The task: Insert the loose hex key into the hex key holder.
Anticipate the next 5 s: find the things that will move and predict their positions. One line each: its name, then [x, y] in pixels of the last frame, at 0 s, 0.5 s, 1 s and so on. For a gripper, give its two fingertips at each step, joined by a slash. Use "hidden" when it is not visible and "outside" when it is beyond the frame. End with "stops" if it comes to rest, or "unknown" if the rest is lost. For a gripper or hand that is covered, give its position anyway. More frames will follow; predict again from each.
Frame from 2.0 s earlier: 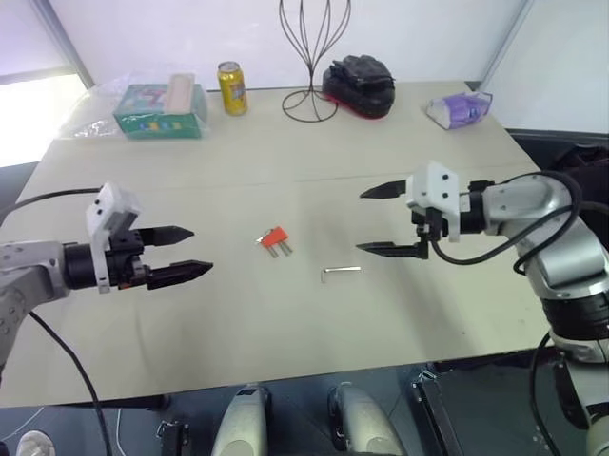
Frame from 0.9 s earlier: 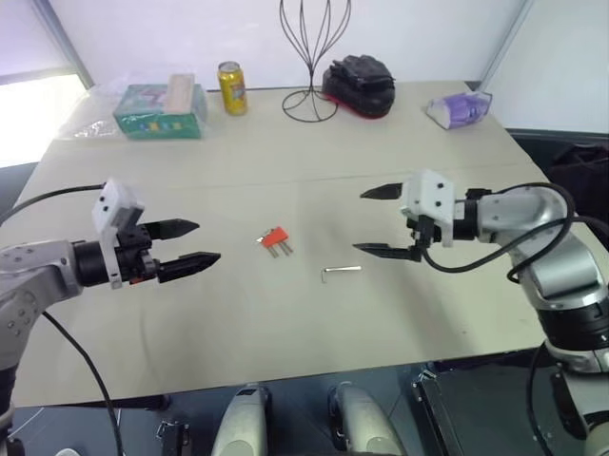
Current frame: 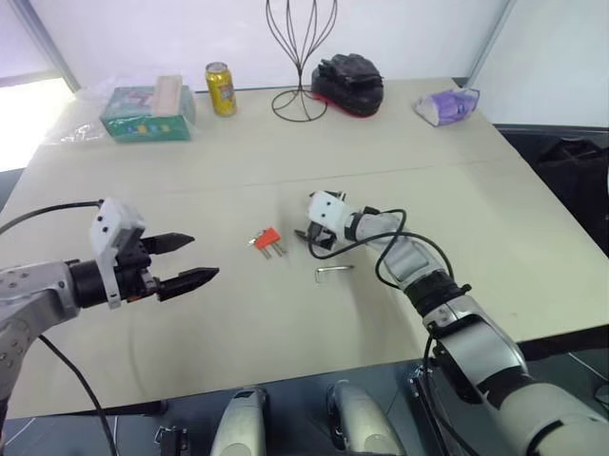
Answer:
orange hex key holder with keys: [267, 240] [262, 242] [256, 245] [253, 245] [251, 246] [249, 247] [257, 227] [256, 187] [262, 191] [263, 191] [267, 189]
left gripper: [195, 238]/[220, 270] [192, 240]/[217, 271] [191, 239]/[216, 270] [191, 238]/[217, 269] [193, 237]/[219, 268] [195, 235]/[221, 267] [203, 222]/[228, 255] [235, 181]/[257, 214] [260, 169]/[276, 202] [264, 176]/[278, 202] [268, 182]/[277, 193]
right gripper: [308, 195]/[293, 231] [293, 205]/[279, 241] [280, 213]/[265, 249] [271, 220]/[258, 255] [267, 227]/[257, 254] [263, 234]/[256, 254] [271, 216]/[267, 235] [269, 170]/[271, 194] [273, 172]/[278, 198] stops

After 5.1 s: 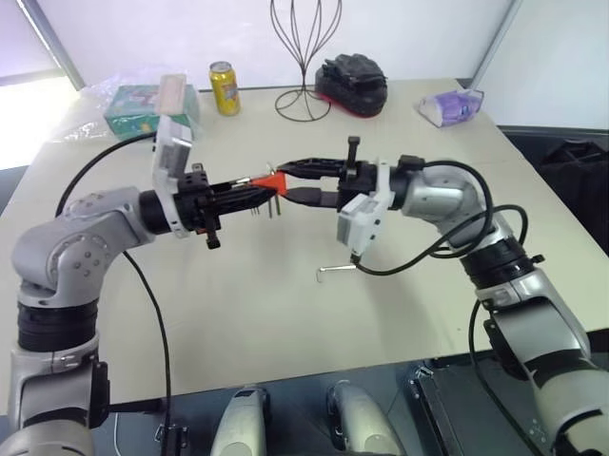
orange hex key holder with keys: [267, 188] [261, 190] [255, 195] [250, 196] [250, 194] [254, 181] [270, 164] [276, 152] [278, 144] stops
silver L-shaped hex key: [334, 270] [334, 270] [334, 270] [333, 268] [334, 237] [340, 123] [303, 85] [289, 78] [285, 84] stops
left gripper: [269, 183]/[277, 191] [265, 187]/[272, 194] [260, 191]/[266, 199] [255, 192]/[261, 200] [254, 191]/[261, 198] [259, 178]/[266, 185] [275, 161]/[281, 168] [281, 149]/[288, 156] [284, 140]/[290, 148] stops
right gripper: [276, 168]/[282, 195] [301, 196]/[306, 237] [327, 232]/[332, 273] [323, 250]/[324, 280] [325, 230]/[324, 235] [338, 107]/[336, 111] [304, 62]/[299, 67] [290, 51]/[285, 56] [284, 56]/[279, 62] stops

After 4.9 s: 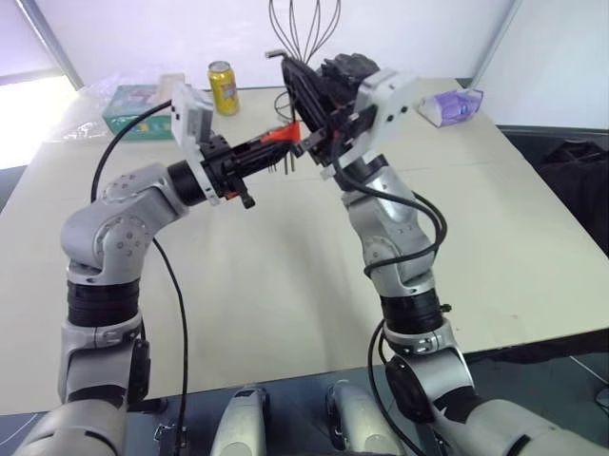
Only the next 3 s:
orange hex key holder with keys: [281, 141] [281, 141] [293, 164] [308, 193] [333, 229] [335, 246] [337, 263]
silver L-shaped hex key: [287, 84] [289, 90] [303, 129] [320, 178] [345, 231] [346, 248] [347, 265]
left gripper: [285, 137]/[292, 143] [286, 137]/[293, 143] [298, 160]/[304, 167] [312, 189]/[318, 195] [336, 226]/[342, 232] [294, 213]/[312, 226] [252, 199]/[282, 219]
right gripper: [286, 56]/[282, 62] [288, 62]/[284, 67] [321, 82]/[306, 100] [361, 108]/[334, 142] [402, 130]/[363, 177] [399, 149]/[364, 195] [397, 167]/[365, 213]

